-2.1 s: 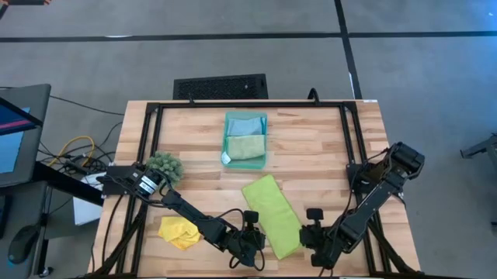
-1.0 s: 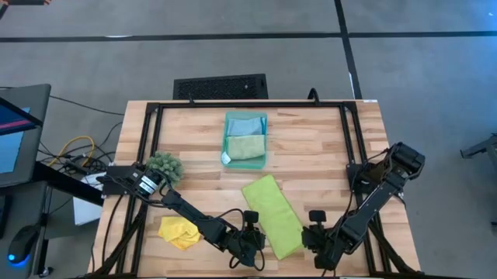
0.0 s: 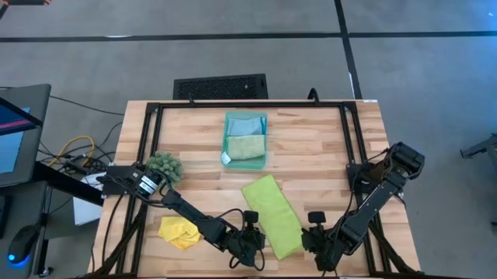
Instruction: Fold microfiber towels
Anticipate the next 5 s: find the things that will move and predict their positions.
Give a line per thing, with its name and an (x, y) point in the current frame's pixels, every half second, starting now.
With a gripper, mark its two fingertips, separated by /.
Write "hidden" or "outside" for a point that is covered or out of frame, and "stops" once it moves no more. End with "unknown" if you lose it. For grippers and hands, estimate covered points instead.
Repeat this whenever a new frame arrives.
lime green microfiber towel: (274, 216) (274, 216) (274, 216) (274, 216) (274, 216) (275, 217) (274, 218) (275, 220) (275, 222) (276, 224) (277, 230)
robot's left gripper: (265, 236)/(265, 238) (265, 236)/(265, 238) (264, 236)/(263, 237) (264, 236)/(264, 237) (264, 236)/(264, 237) (264, 236)/(264, 237) (257, 223)/(257, 224) stops
robot's right gripper: (309, 244)/(308, 238) (308, 242)/(304, 236) (309, 238)/(303, 227) (313, 243)/(305, 235) (308, 241)/(302, 235) (307, 237)/(304, 234) (302, 250)/(297, 241) (311, 247)/(305, 240) (305, 242)/(303, 239) (300, 251)/(300, 250) (298, 259)/(297, 258)

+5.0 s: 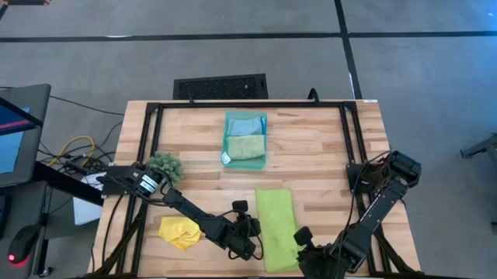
lime green microfiber towel: (277, 230) (280, 234) (280, 234) (280, 234) (274, 220) (276, 230) (276, 227) (272, 212) (268, 206) stops
robot's left gripper: (256, 220)/(256, 221) (256, 220)/(256, 221) (256, 220)/(256, 221) (255, 216)/(256, 218) (240, 205)/(241, 206) (248, 210)/(249, 212) (270, 201)/(270, 202) (253, 177)/(253, 178) (262, 192)/(263, 193) stops
robot's right gripper: (298, 259)/(297, 258) (303, 261)/(302, 258) (308, 266)/(302, 255) (300, 260)/(297, 255) (285, 234)/(285, 231) (290, 260)/(287, 253) (295, 228)/(294, 218) (294, 221)/(294, 214) (297, 224)/(297, 218) (290, 226)/(290, 222) (295, 250)/(294, 248)

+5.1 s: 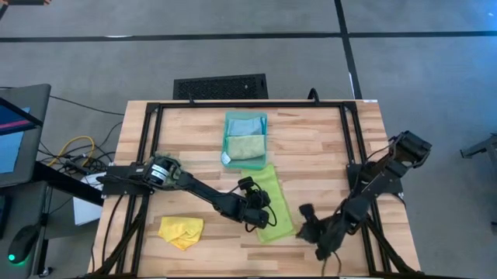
robot's left gripper: (261, 195)/(262, 196) (261, 195)/(262, 196) (264, 201)/(264, 202) (261, 205)/(261, 206) (253, 202)/(253, 203) stops
robot's right gripper: (296, 240)/(296, 238) (289, 236)/(288, 232) (292, 236)/(290, 229) (289, 238)/(287, 230) (288, 243)/(285, 235) (283, 243)/(281, 233) (283, 238)/(283, 238) (286, 249)/(282, 240) (288, 250)/(284, 242) (288, 246)/(284, 239) (287, 240)/(285, 236)

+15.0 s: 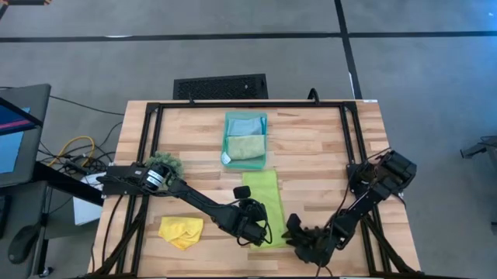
lime green microfiber towel: (265, 210) (265, 210) (265, 210) (265, 210) (266, 215) (268, 218) (269, 221) stops
robot's left gripper: (255, 203)/(255, 204) (255, 203)/(255, 204) (255, 203)/(255, 204) (255, 203)/(255, 204) (255, 203)/(255, 204) (252, 200)/(252, 201) (252, 201)/(252, 202) (252, 200)/(252, 201) (251, 196)/(251, 197) (254, 208)/(254, 209) (262, 258)/(261, 259)
robot's right gripper: (286, 242)/(282, 236) (283, 241)/(279, 235) (281, 242)/(279, 237) (282, 239)/(280, 235) (281, 245)/(280, 244) (283, 250)/(282, 249) (290, 255)/(290, 254) stops

